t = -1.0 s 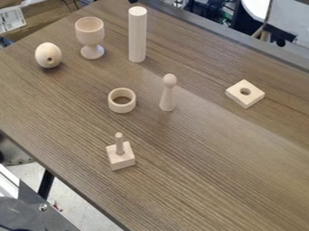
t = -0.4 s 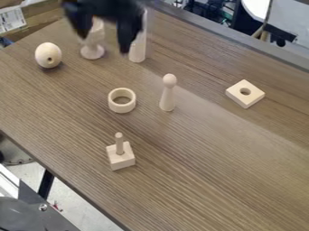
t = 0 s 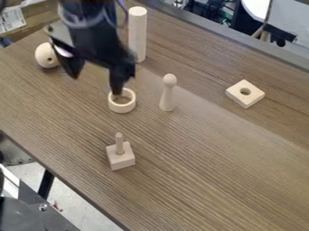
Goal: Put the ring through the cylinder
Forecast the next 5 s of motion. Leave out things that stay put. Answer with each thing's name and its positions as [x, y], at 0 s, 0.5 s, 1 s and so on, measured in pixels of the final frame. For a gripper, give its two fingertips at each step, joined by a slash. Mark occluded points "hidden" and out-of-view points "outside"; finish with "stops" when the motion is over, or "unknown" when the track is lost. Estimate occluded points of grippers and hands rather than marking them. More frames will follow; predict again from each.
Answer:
wooden ring: [122, 100] [122, 100] [122, 100] [121, 100] [116, 100] [115, 101] [126, 69] [150, 5] hidden [134, 0] [133, 1]
black robot gripper: [75, 79]/[116, 95] [93, 84]/[131, 99] [95, 89]/[131, 99] [97, 96]/[132, 104] [100, 98]/[136, 106] [100, 100]/[131, 107] [111, 67]/[143, 75] [136, 3]/[169, 13] outside outside outside

